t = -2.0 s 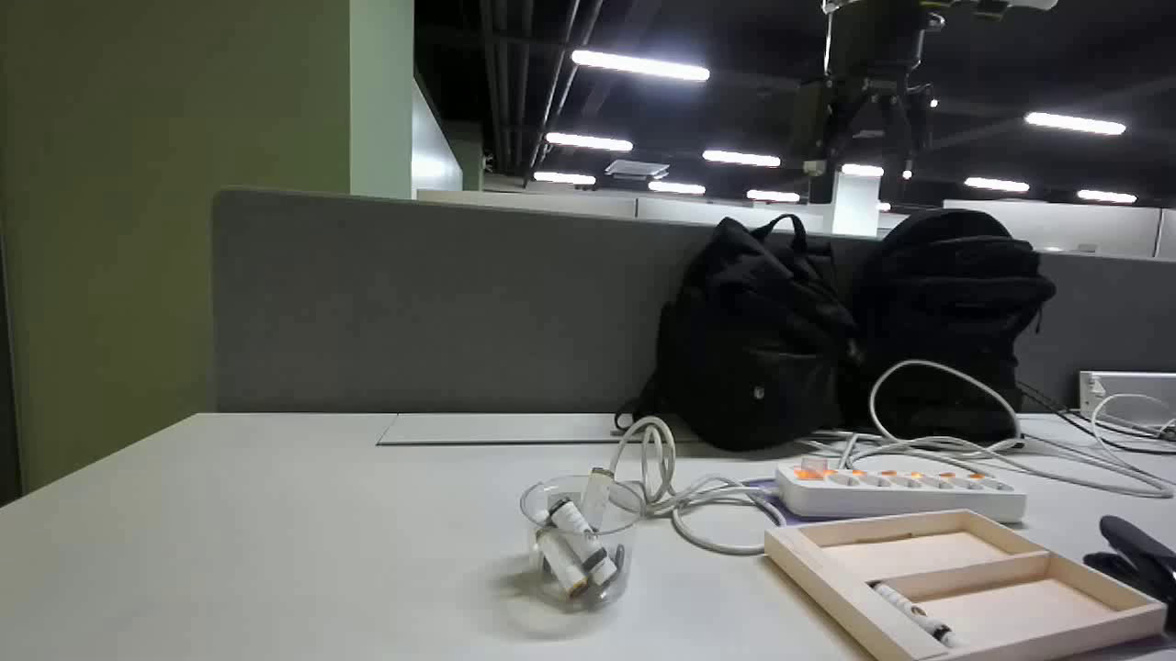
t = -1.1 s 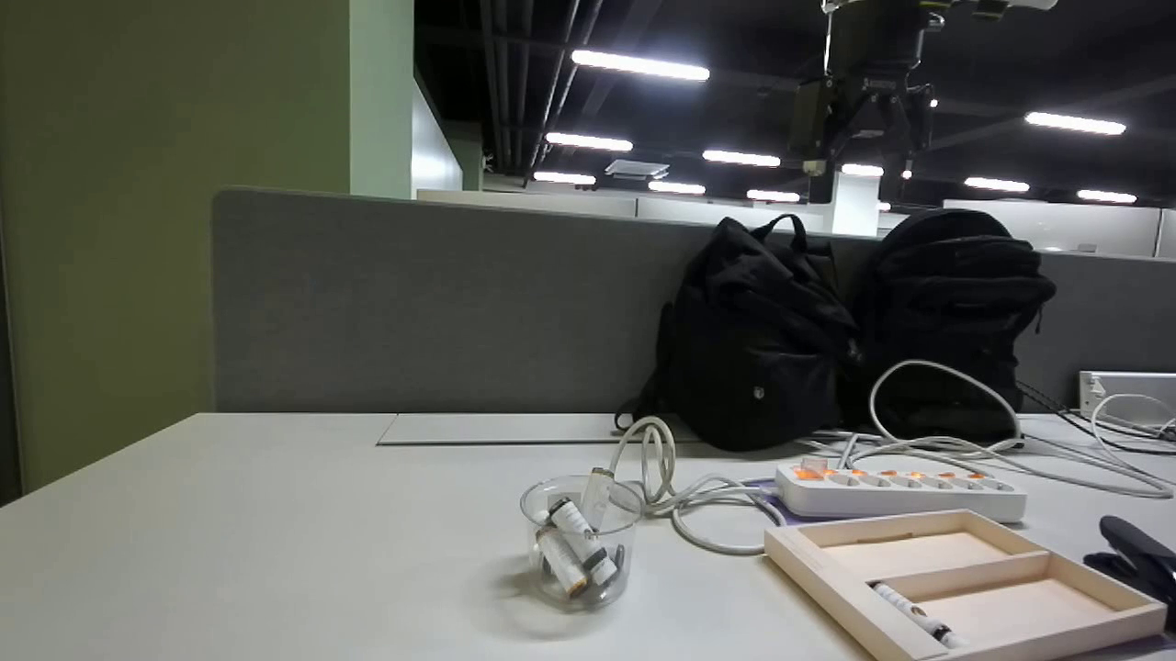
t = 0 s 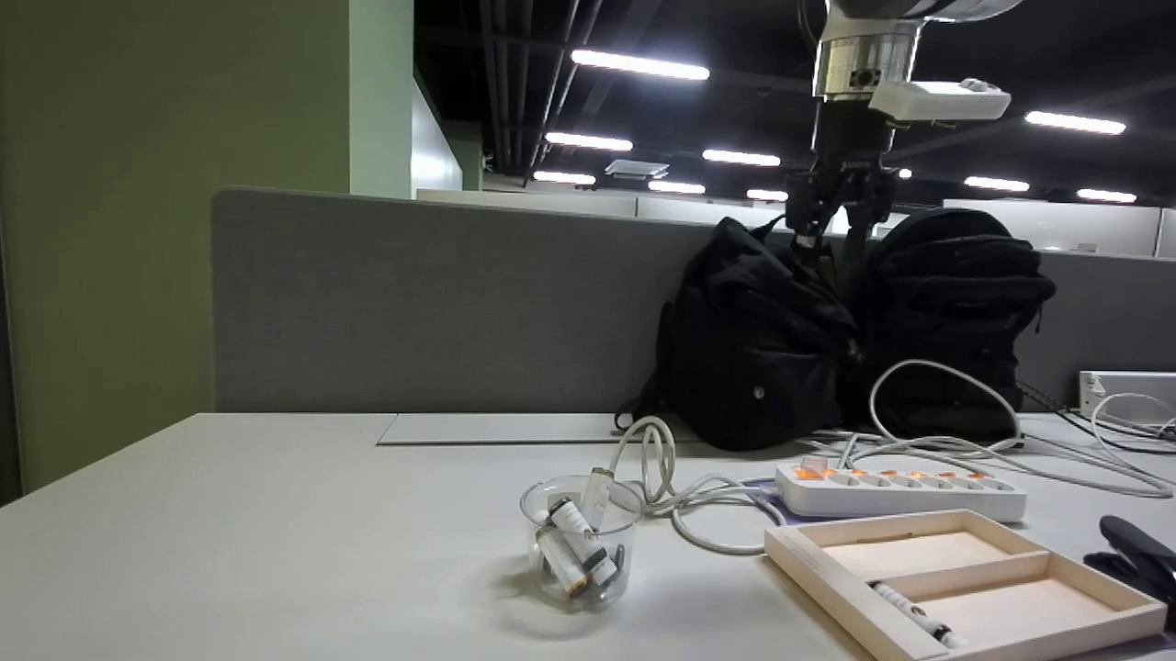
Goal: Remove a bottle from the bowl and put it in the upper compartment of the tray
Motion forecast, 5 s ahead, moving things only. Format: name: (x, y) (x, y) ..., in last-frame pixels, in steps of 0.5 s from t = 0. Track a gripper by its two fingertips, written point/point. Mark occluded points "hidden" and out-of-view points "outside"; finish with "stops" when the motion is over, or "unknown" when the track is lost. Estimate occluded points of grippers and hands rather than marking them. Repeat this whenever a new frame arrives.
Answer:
gripper: (850, 259)/(810, 265) (835, 306)/(825, 307) (833, 316)/(832, 316) (769, 338)/(745, 334) (686, 369)/(634, 347) (685, 374)/(632, 351) (648, 409)/(600, 383) (616, 442)/(561, 405) (600, 448)/(540, 408) (597, 458)/(536, 415) (594, 473)/(533, 427)

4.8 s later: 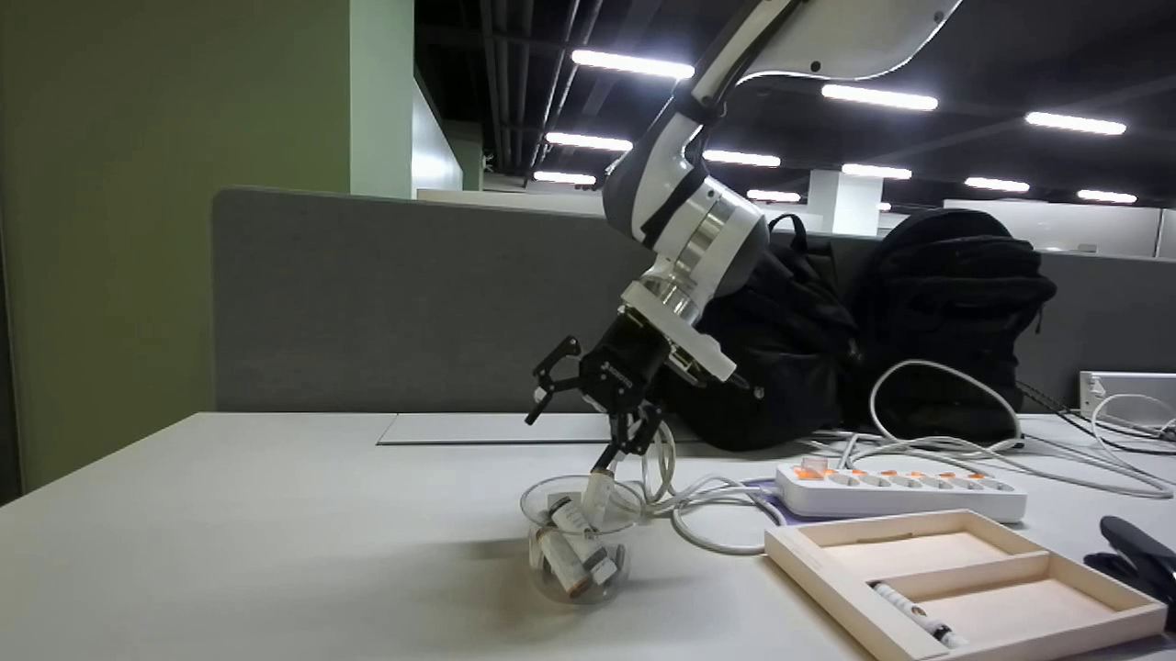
gripper: (594, 475)/(533, 428) (592, 472)/(532, 425) (579, 474)/(525, 418) (581, 475)/(526, 419) (608, 468)/(550, 409) (644, 473)/(584, 415) (641, 478)/(579, 418) (627, 481)/(568, 422) (600, 481)/(561, 442) (588, 478)/(565, 455) (609, 498)/(548, 452)

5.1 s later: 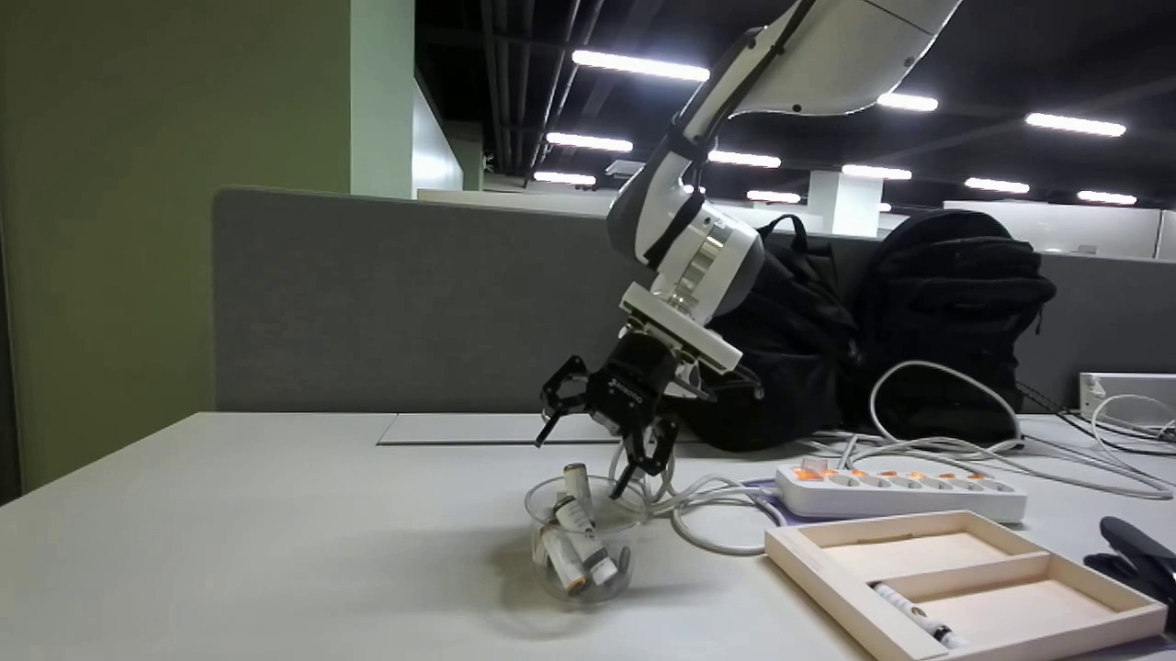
small white bottle with dark neck: (581, 501) (579, 500) (575, 499) (570, 499) (565, 488) (561, 475) (560, 459) (623, 401) (692, 418) (742, 457) (788, 481)
clear plastic bowl: (586, 540) (586, 540) (581, 538) (586, 541) (576, 543) (565, 544) (555, 545) stops
small white bottle with amber base: (564, 560) (564, 560) (557, 555) (569, 556) (554, 557) (537, 558) (522, 558) stops
small white bottle with dark base: (586, 540) (586, 540) (579, 538) (589, 536) (581, 545) (572, 555) (564, 564) stops
gripper: (613, 497)/(543, 449) (598, 496)/(550, 469) (593, 498)/(547, 475) (583, 498)/(529, 475) (563, 497)/(535, 486) (553, 485)/(529, 474) (573, 435)/(551, 421) (637, 373)/(620, 359) (703, 401)/(684, 391) (743, 441)/(721, 434) (792, 457)/(769, 452)

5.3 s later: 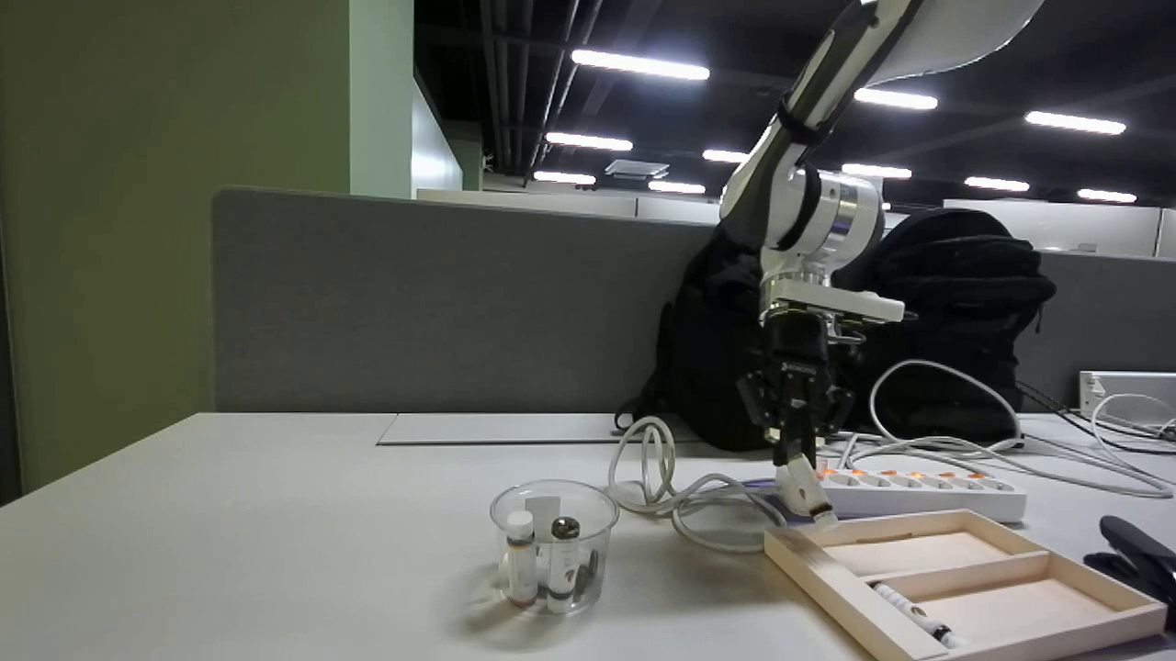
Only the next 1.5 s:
small white bottle with dark neck: (812, 492) (835, 516) (846, 531) (850, 540)
gripper: (807, 470)/(783, 465) (823, 491)/(799, 487) (833, 507)/(809, 505) (836, 518)/(812, 516)

